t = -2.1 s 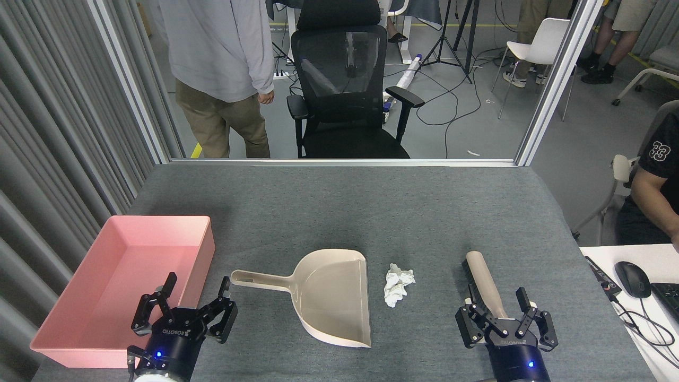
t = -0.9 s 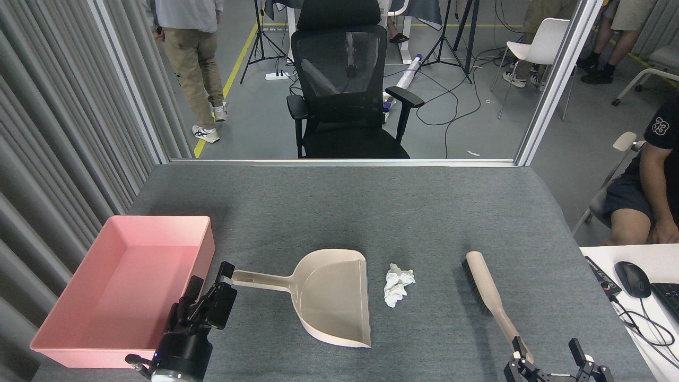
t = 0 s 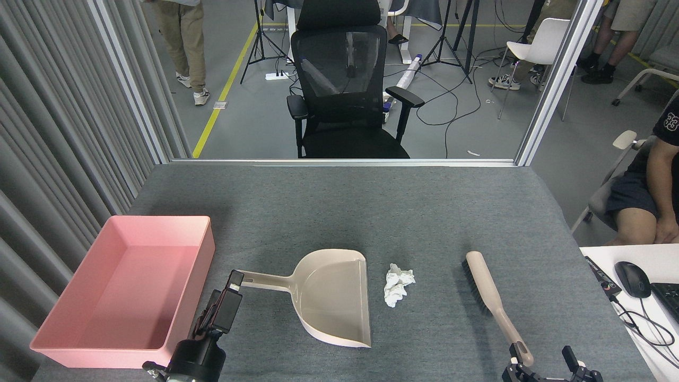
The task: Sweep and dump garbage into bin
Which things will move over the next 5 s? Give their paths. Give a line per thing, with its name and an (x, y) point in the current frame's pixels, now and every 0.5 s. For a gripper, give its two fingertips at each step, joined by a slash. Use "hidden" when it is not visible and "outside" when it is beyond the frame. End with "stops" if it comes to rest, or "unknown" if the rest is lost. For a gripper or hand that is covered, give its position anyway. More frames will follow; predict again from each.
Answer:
robot's right gripper: (566, 346)/(517, 344) (555, 343)/(508, 341) (545, 341)/(499, 339) (538, 338)/(493, 337) (541, 337)/(496, 338) (536, 333)/(495, 334) (527, 332)/(494, 334) (521, 333)/(495, 335) (511, 333)/(499, 333) (505, 331)/(501, 332) (511, 338)/(507, 339)

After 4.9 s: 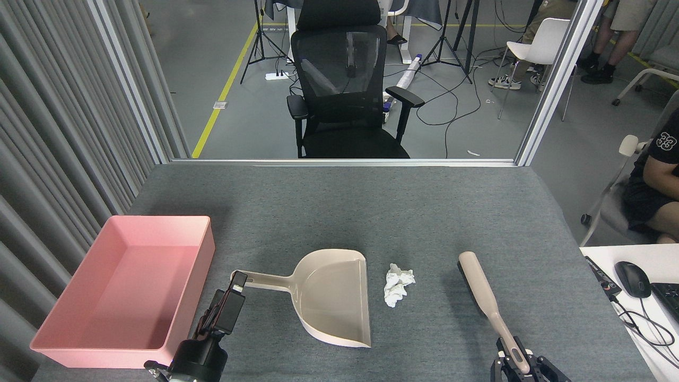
beige hand brush: (487, 303) (487, 306) (486, 307) (485, 308) (484, 308) (481, 306) (481, 305) (476, 307) (451, 313) (401, 313) (361, 294)
crumpled white tissue: (400, 276) (400, 276) (400, 276) (400, 276) (400, 276) (400, 276) (400, 276) (400, 276) (395, 275) (370, 273) (319, 270)
crumpled white tissue: (395, 293) (395, 293) (395, 293) (395, 293) (395, 293) (395, 293) (395, 293) (395, 293) (392, 293) (372, 292) (315, 292)
robot's left gripper: (224, 291)/(239, 273) (241, 304)/(256, 285) (254, 302)/(268, 281) (263, 291)/(276, 273) (254, 287)/(264, 270) (254, 281)/(262, 268) (253, 275)/(257, 268) stops
robot's right gripper: (510, 337)/(506, 338) (510, 341)/(505, 341) (509, 341)/(504, 341) (508, 342)/(504, 342) (508, 341)/(503, 341) (504, 341)/(499, 341) (505, 340)/(500, 340) (502, 341)/(497, 341) (471, 346)/(467, 346) (420, 347)/(417, 347) (364, 322)/(360, 323)

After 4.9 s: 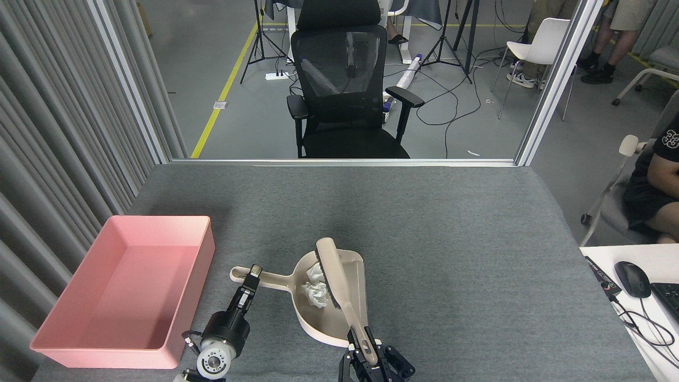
beige dustpan: (320, 295) (317, 285) (313, 266) (263, 238) (170, 226) (91, 245) (56, 267) (50, 257) (56, 235) (166, 235) (279, 281)
beige hand brush: (341, 294) (426, 295) (463, 310) (476, 316) (477, 316) (473, 316) stops
crumpled white tissue: (319, 273) (317, 263) (315, 243) (268, 215) (178, 205) (100, 223) (68, 243) (132, 272) (159, 281) stops
crumpled white tissue: (316, 294) (313, 284) (310, 265) (261, 238) (170, 228) (91, 247) (59, 268) (103, 283) (144, 295) (154, 298) (154, 298)
robot's left gripper: (254, 272)/(256, 269) (248, 269)/(249, 266) (246, 249)/(247, 246) (195, 218)/(196, 215) (77, 214)/(76, 210) outside outside outside outside (68, 199)/(68, 196) (225, 253)/(226, 251)
robot's right gripper: (360, 328)/(356, 329) (441, 326)/(437, 326) (496, 351)/(491, 351) (500, 357)/(495, 357) (502, 355)/(497, 355) (499, 354)/(494, 354) (496, 353)/(491, 354) stops

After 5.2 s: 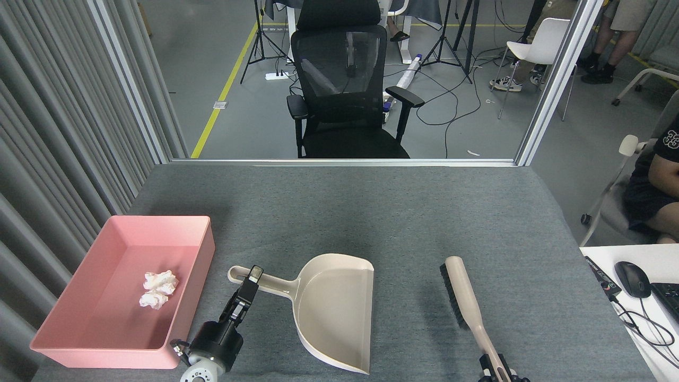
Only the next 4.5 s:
beige dustpan: (324, 309) (323, 292) (319, 295) stops
beige hand brush: (469, 312) (464, 312) (464, 310) (463, 310) (459, 315) (451, 320) stops
robot's left gripper: (256, 272)/(257, 270) (256, 264)/(257, 262) (251, 278)/(254, 269) (244, 298)/(252, 273) (226, 314)/(238, 290) (212, 315)/(239, 301) (205, 272)/(247, 275) (206, 255)/(237, 249) (184, 270)/(227, 268) (177, 283)/(224, 281)
robot's right gripper: (496, 354)/(488, 354) (493, 353)/(485, 353) (493, 352)/(484, 352) (494, 351)/(482, 351) (499, 351)/(474, 351) (517, 340)/(476, 339) (525, 302)/(483, 301) (505, 274)/(463, 275) (498, 273)/(457, 274) (479, 261)/(437, 262)

